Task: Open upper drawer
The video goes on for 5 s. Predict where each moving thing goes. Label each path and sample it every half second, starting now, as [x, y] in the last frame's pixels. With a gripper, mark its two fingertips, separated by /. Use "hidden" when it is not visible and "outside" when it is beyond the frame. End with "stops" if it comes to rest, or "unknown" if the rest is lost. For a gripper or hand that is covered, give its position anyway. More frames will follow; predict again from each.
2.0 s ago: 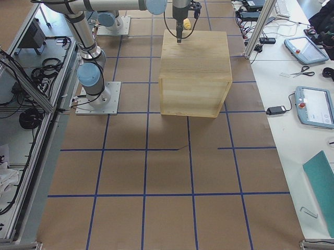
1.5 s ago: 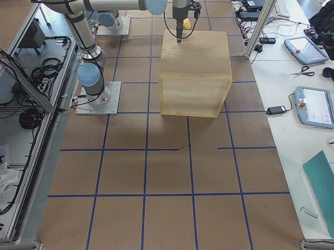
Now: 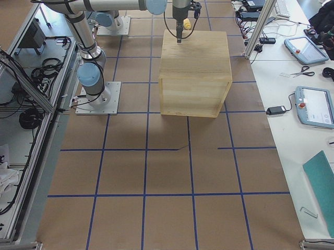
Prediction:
robot's left gripper: outside [188, 4]/[190, 10] [191, 14]/[194, 20] [193, 24]/[195, 30] [192, 31]/[195, 38] [191, 33]/[193, 39] [190, 33]/[193, 40] stops

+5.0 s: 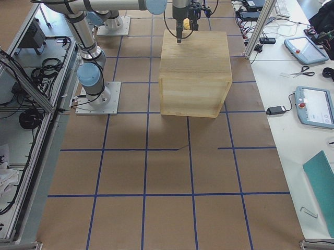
wooden upper drawer: hidden hidden hidden hidden [195, 43] [195, 39] [195, 38] stops
robot's left gripper: [191, 35]/[193, 42] [191, 32]/[194, 40] [192, 30]/[195, 37] [192, 27]/[195, 35] [193, 23]/[196, 31] [193, 21]/[197, 29] [193, 19]/[197, 27] [194, 18]/[198, 25] [193, 14]/[197, 21] [188, 0]/[193, 8] outside

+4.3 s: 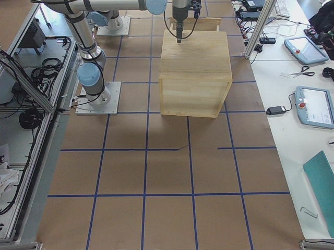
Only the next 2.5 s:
robot's left gripper: [190, 7]/[195, 14] outside outside outside stops

